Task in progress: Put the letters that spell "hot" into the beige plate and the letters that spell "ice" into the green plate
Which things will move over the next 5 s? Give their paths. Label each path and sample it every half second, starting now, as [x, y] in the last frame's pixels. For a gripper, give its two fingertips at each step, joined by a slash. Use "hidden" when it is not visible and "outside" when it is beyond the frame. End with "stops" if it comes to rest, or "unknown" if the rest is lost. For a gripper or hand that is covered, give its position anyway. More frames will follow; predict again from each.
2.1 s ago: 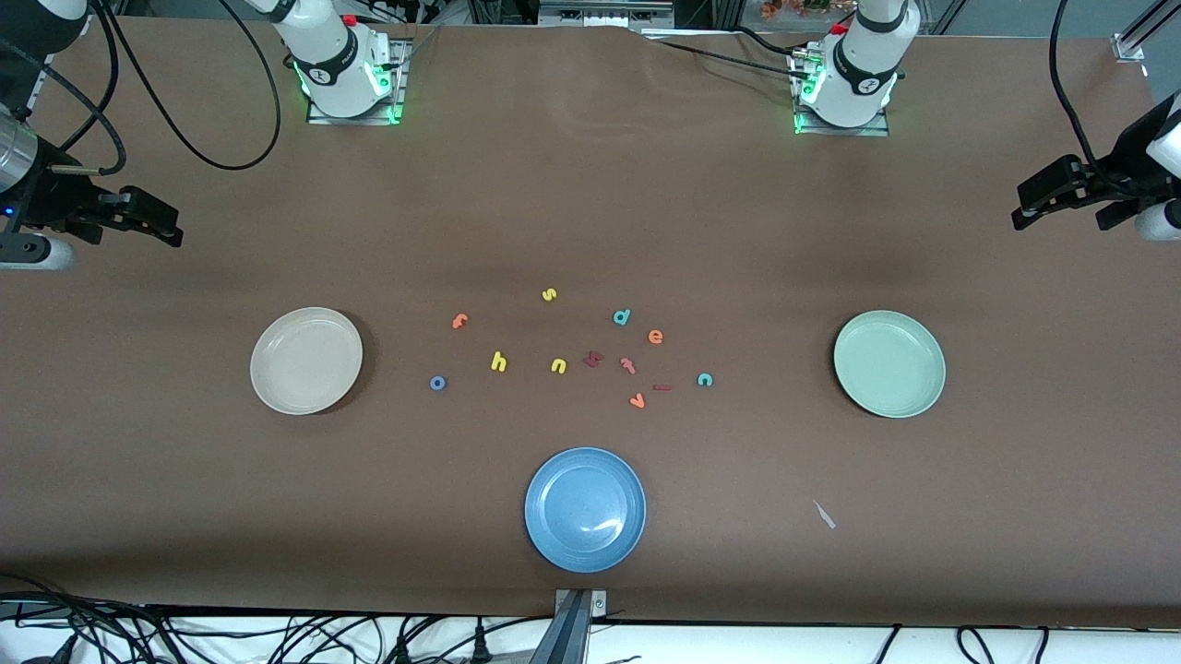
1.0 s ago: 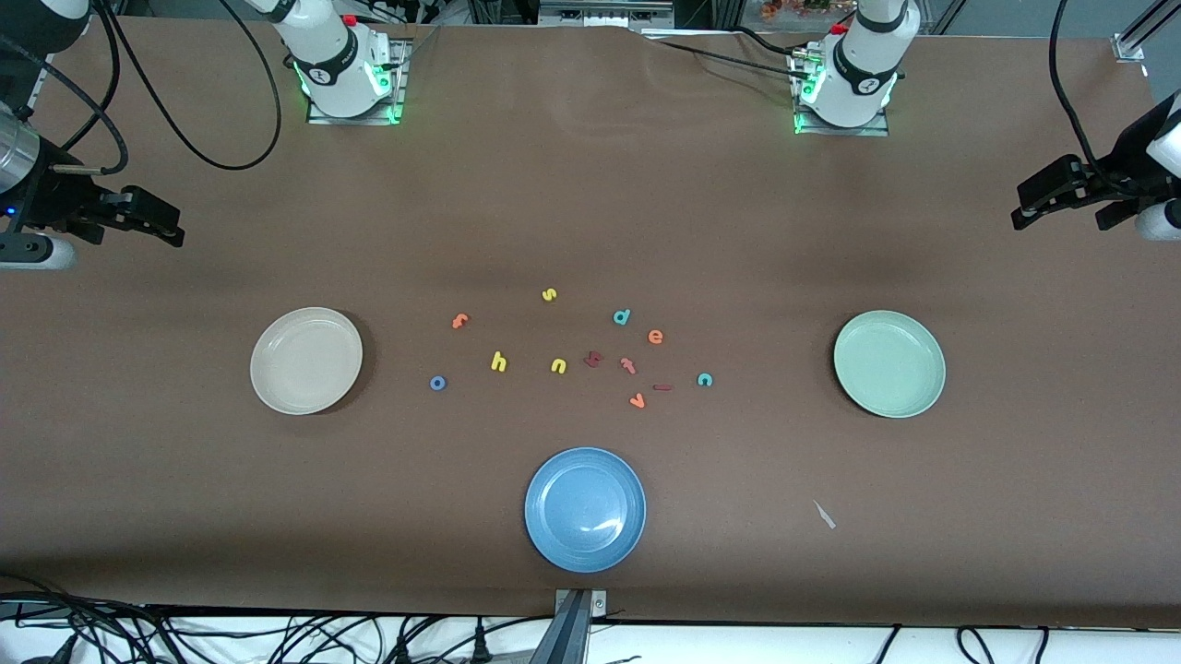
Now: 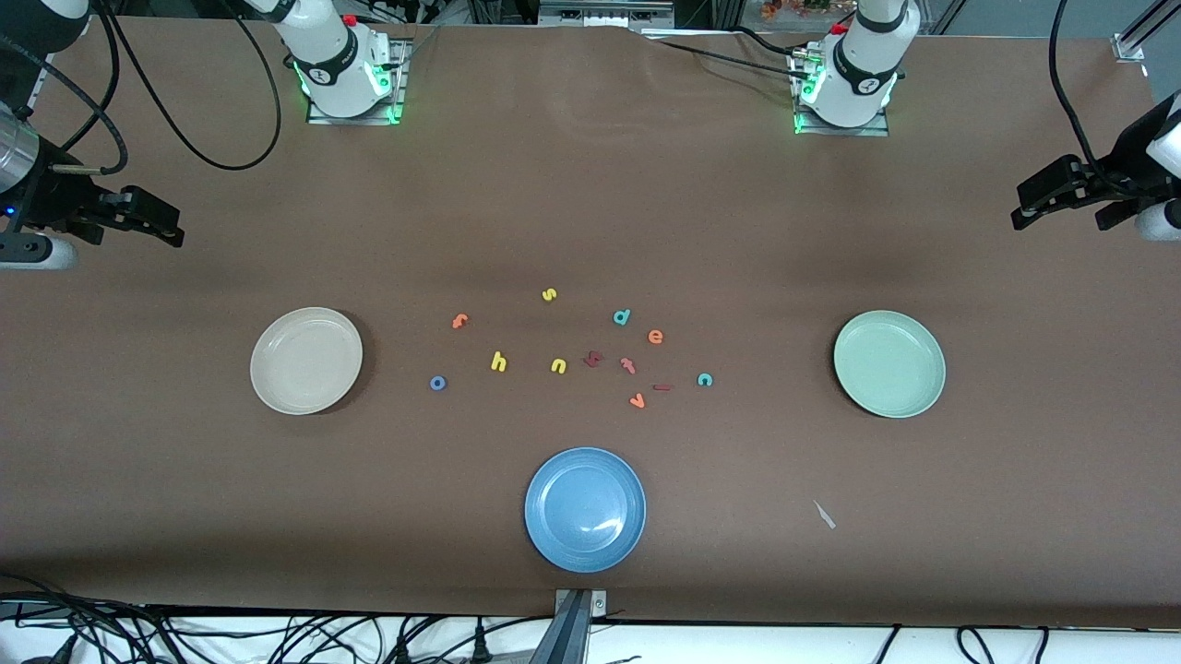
robot's left gripper: [1015, 222]/[1093, 222] [1015, 222]/[1093, 222] [1015, 222]/[1093, 222] [1003, 225]/[1078, 227] [993, 232]/[1066, 234] [990, 234]/[1063, 236] [991, 234]/[1063, 236] [991, 234]/[1063, 236] [968, 242]/[1041, 245] stops

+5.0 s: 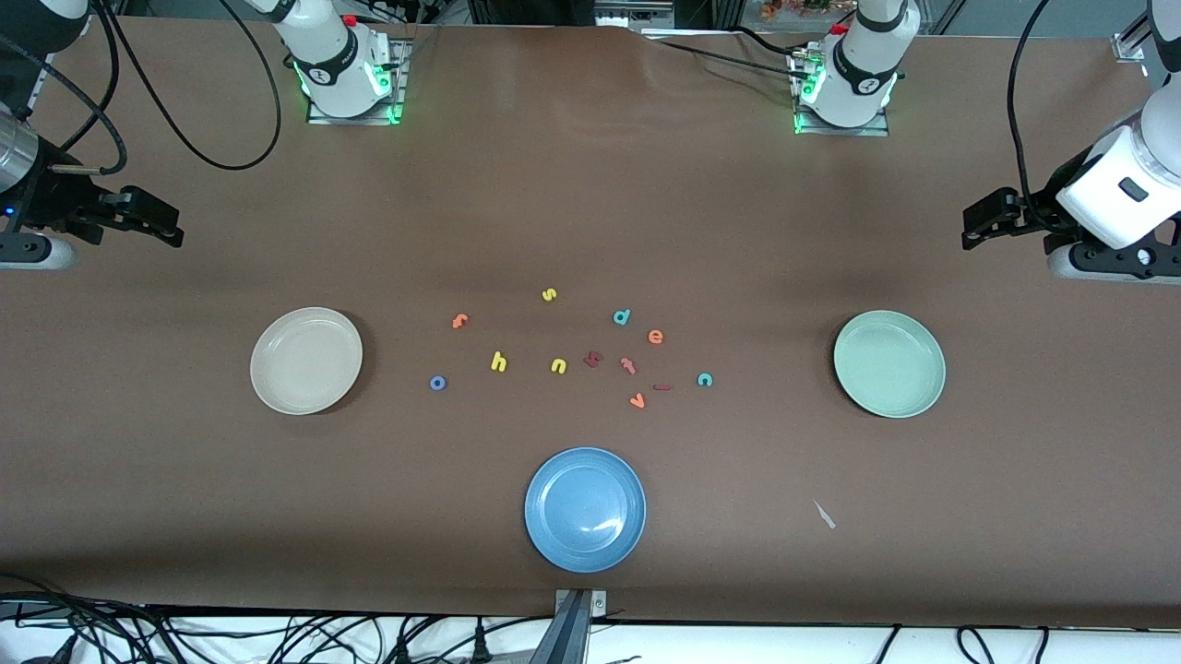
robot's left gripper: [966, 241]/[1041, 246] [966, 241]/[1042, 246] [969, 242]/[1045, 246] [953, 251]/[1026, 256] [823, 342]/[882, 354] [748, 363]/[798, 376] [693, 359]/[740, 368] [691, 373]/[724, 377] [689, 375]/[720, 378] [692, 377]/[716, 379] [702, 380]/[714, 381]
robot's right gripper: [105, 239]/[178, 241] [105, 238]/[178, 240] [127, 253]/[197, 255] [206, 294]/[268, 294] [291, 291]/[344, 308] [367, 283]/[410, 308] [419, 280]/[455, 309] [432, 290]/[465, 320] [441, 300]/[472, 331] [446, 305]/[472, 330] [454, 316]/[466, 328]

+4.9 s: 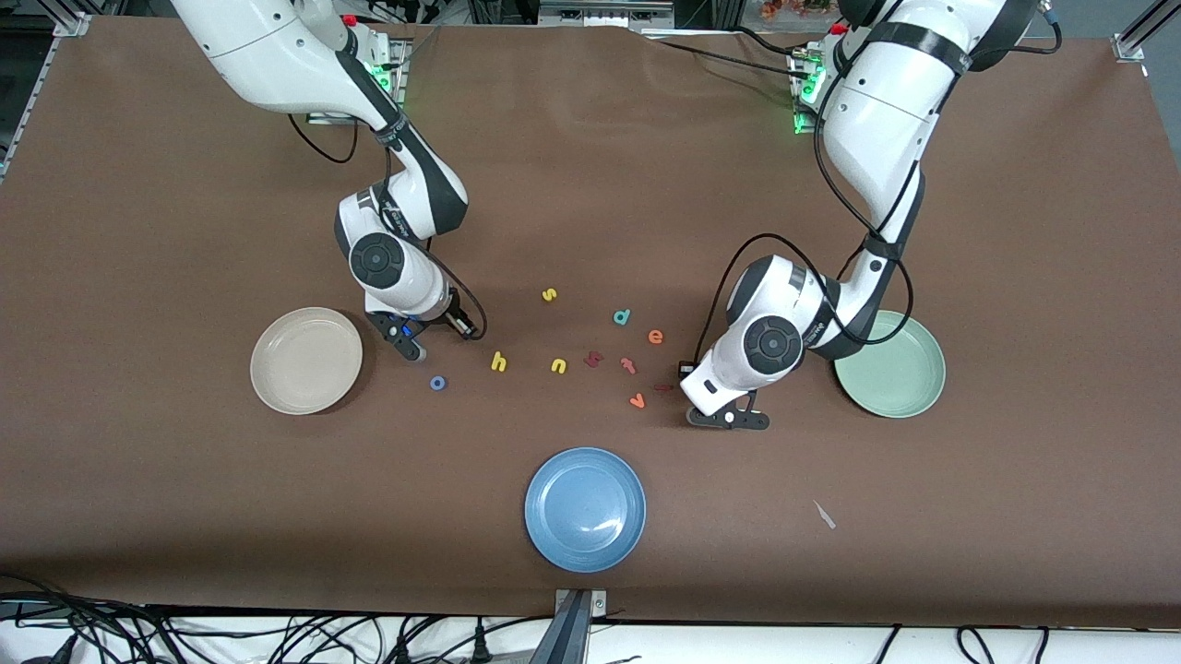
robot's left gripper: [698, 379]/[710, 380] [738, 387]/[751, 388] [829, 379]/[842, 382] [872, 360]/[884, 363] [878, 353]/[890, 355] [875, 348]/[896, 351] [831, 344]/[877, 355] [774, 344]/[823, 356] [706, 339]/[752, 362] [682, 350]/[711, 390] [662, 367]/[678, 398]
robot's right gripper: [451, 312]/[469, 329] [458, 319]/[464, 325] [442, 320]/[449, 325] [359, 326]/[369, 329] [302, 336]/[312, 336] [257, 352]/[267, 349] [261, 352]/[296, 341] [301, 335]/[348, 339] [370, 340]/[414, 355] [387, 364]/[432, 375] [420, 372]/[466, 379]

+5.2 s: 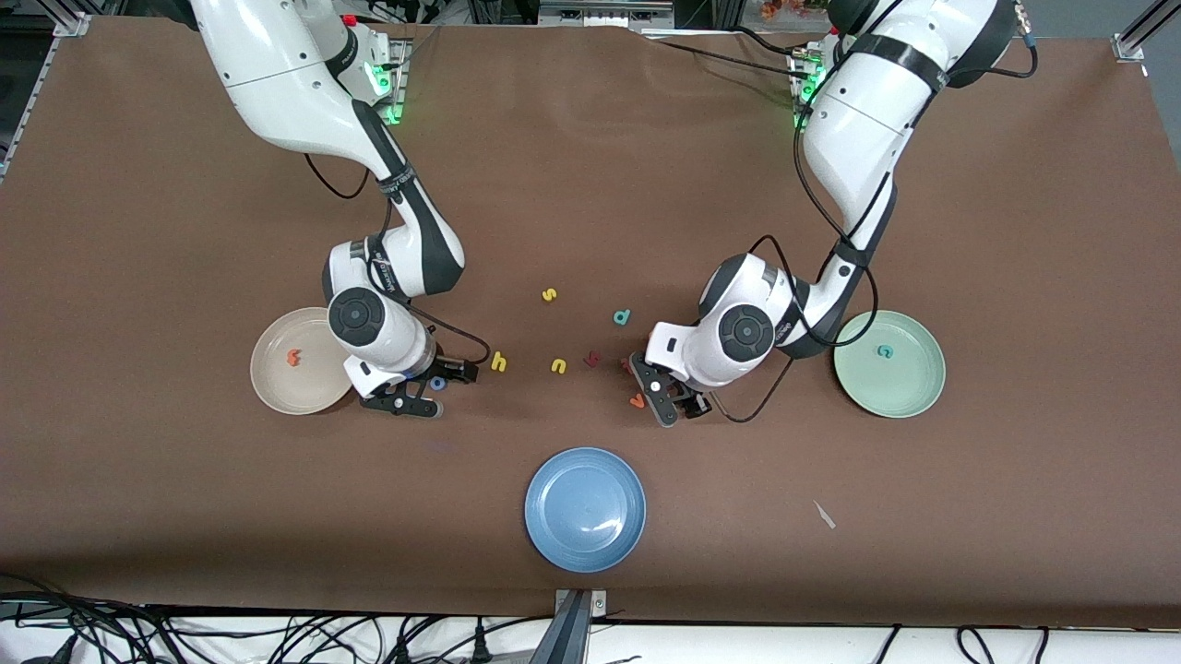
blue letter o: [437, 382] [437, 382] [437, 382] [437, 382] [437, 382] [437, 382] hidden hidden hidden hidden [321, 361]
robot's left gripper: [660, 372]/[674, 400] [653, 372]/[663, 396] [652, 380]/[654, 383] [659, 375]/[660, 378] [713, 338]/[715, 341] [789, 340]/[792, 344] [847, 351]/[849, 354] [857, 351]/[858, 354] [859, 346]/[868, 365] [817, 331]/[840, 376] [738, 313]/[773, 348]
robot's right gripper: [419, 372]/[464, 379] [420, 373]/[458, 378] [424, 375]/[451, 378] [425, 378]/[451, 381] [427, 380]/[447, 382] [429, 381]/[444, 382] [430, 384]/[444, 385] [368, 386]/[384, 385] [310, 361]/[325, 359] [311, 355]/[353, 348] [379, 349]/[428, 349]

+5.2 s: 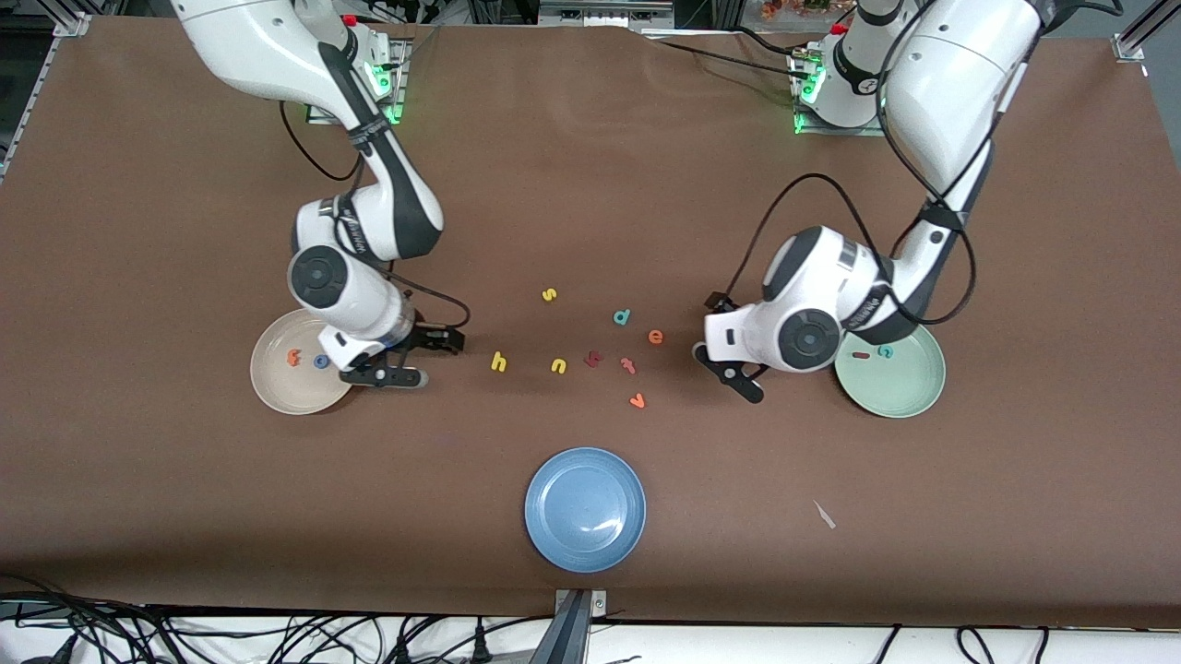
yellow letter h: [498, 361] [498, 361] hidden hidden hidden hidden hidden hidden hidden hidden [341, 350]
robot's left gripper: [717, 310]/[756, 341] [656, 308]/[695, 323] [643, 321]/[678, 330] [643, 326]/[671, 331] [642, 334]/[667, 339] [646, 335]/[667, 339] [651, 337]/[663, 339] [670, 338]/[683, 340] [741, 353]/[754, 357] [822, 370]/[836, 375] [877, 361]/[889, 366]
robot's right gripper: [404, 348]/[453, 350] [455, 352]/[500, 363] [475, 358]/[515, 369] [482, 360]/[510, 368] [492, 365]/[505, 368] [471, 369]/[485, 371] [380, 375]/[395, 374] [314, 362]/[329, 360] [307, 356]/[346, 350] [313, 351]/[367, 344] [328, 340]/[383, 333]

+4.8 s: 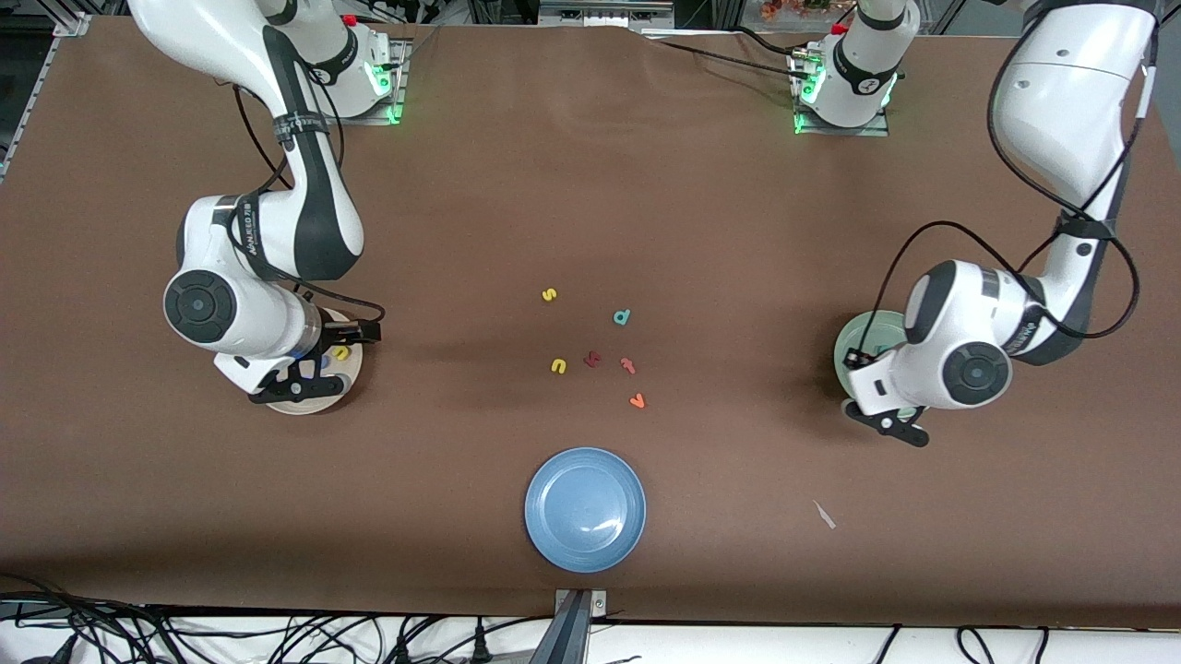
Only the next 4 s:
robot's left gripper: [859, 369]/[873, 375] [881, 362]/[893, 367] [873, 371]/[903, 383] [875, 363]/[928, 387] [931, 320]/[998, 346] [952, 314]/[1025, 338] [973, 261]/[1050, 280] [985, 247]/[1063, 265] [984, 229]/[1061, 240]
robot's right gripper: [314, 344]/[369, 338] [340, 339]/[393, 329] [249, 337]/[308, 331] [150, 298]/[220, 291] [108, 247]/[183, 241] [104, 238]/[178, 237] stops

